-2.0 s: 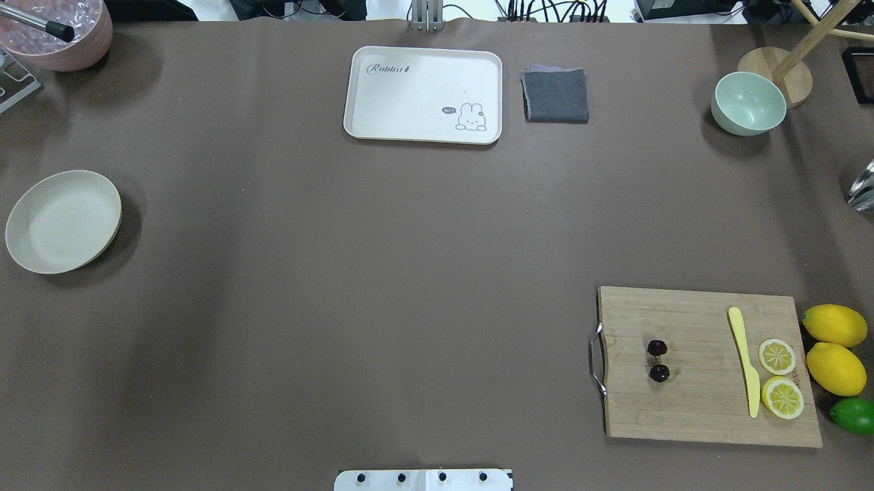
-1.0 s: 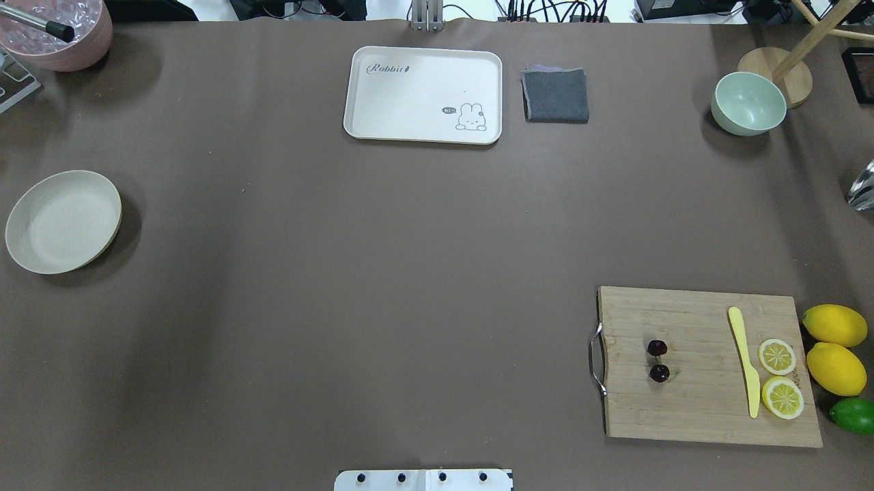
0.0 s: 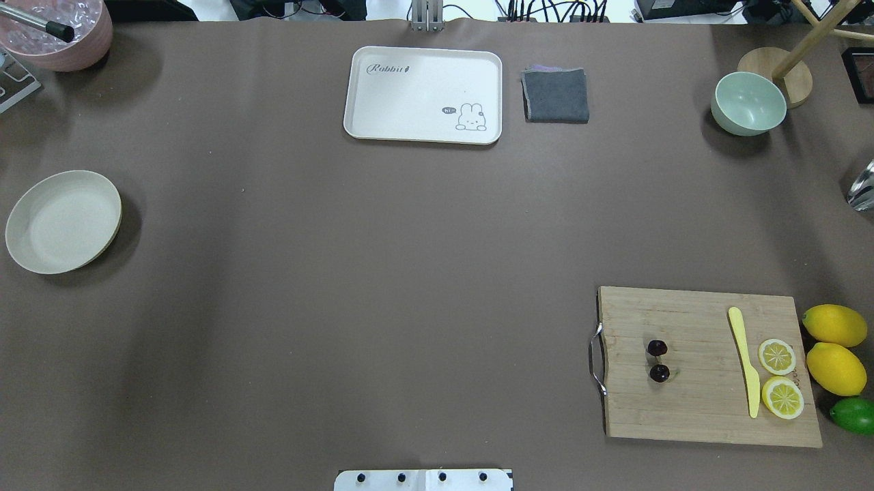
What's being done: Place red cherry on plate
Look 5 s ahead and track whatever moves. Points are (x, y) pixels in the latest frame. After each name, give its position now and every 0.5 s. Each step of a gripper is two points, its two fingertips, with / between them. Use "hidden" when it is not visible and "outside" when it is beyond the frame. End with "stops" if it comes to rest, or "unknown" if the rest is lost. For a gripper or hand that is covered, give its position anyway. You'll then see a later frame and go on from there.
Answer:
round cream plate: (63, 221) (63, 221) (63, 221) (63, 221) (63, 221) (63, 221) (63, 221) (70, 226) (130, 195) (220, 145) (322, 194)
robot's left gripper: outside outside outside outside outside/(9, 211) outside/(23, 228) outside/(18, 234) (11, 230)/(14, 231) (28, 178)/(30, 178) (151, 151)/(154, 150) (318, 211)/(320, 210)

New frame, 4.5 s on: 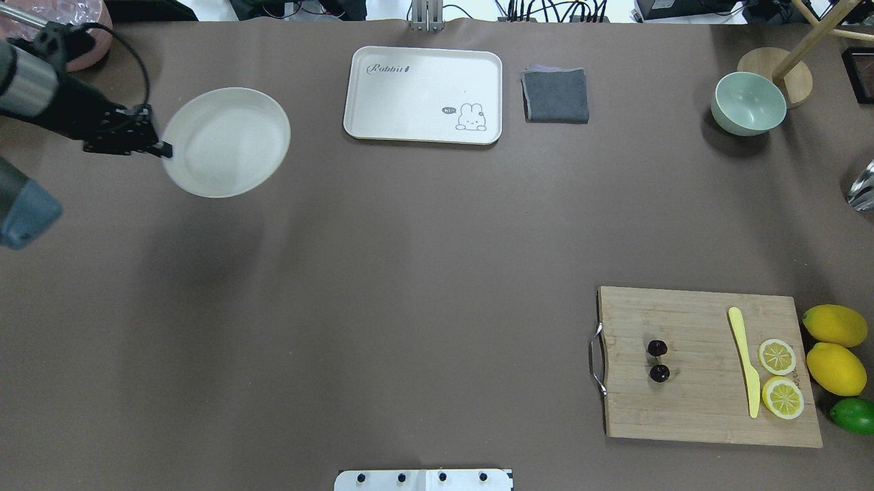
round cream plate: (225, 142) (328, 198) (429, 252) stops
pair of dark red cherries: (658, 360) (658, 360) (658, 360) (658, 360) (658, 360) (658, 360) (658, 360) (658, 360) (658, 359) (657, 346) (590, 304)
robot's left gripper: (162, 153)/(164, 152) (325, 214)/(328, 213) (373, 266)/(375, 265) (355, 261)/(381, 252) (286, 208)/(334, 201) (231, 168)/(280, 164) (203, 158)/(254, 156) (198, 160)/(248, 158) (197, 161)/(247, 160) (197, 161)/(247, 159) (159, 142)/(212, 145)
robot's right gripper: outside outside (844, 149)/outside (769, 193)/(828, 197) (750, 264)/(810, 268) (680, 319)/(737, 326) (642, 346)/(695, 353) (636, 346)/(678, 352) (640, 343)/(667, 346) (649, 330)/(662, 332) (588, 288)/(601, 291)

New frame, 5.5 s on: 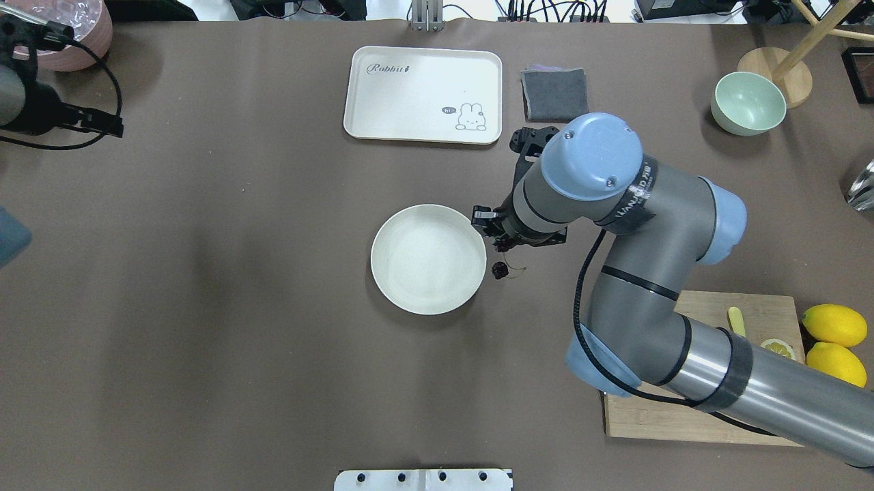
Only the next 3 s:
pair of dark red cherries: (501, 258) (460, 250) (443, 256) stops
robot's left gripper: (65, 121)/(121, 131) outside/(14, 128) outside outside outside outside outside
robot's right gripper: (498, 242)/(511, 245) (454, 234)/(466, 235) (432, 240)/(447, 242) (444, 201)/(491, 209) (683, 139)/(745, 136) outside outside

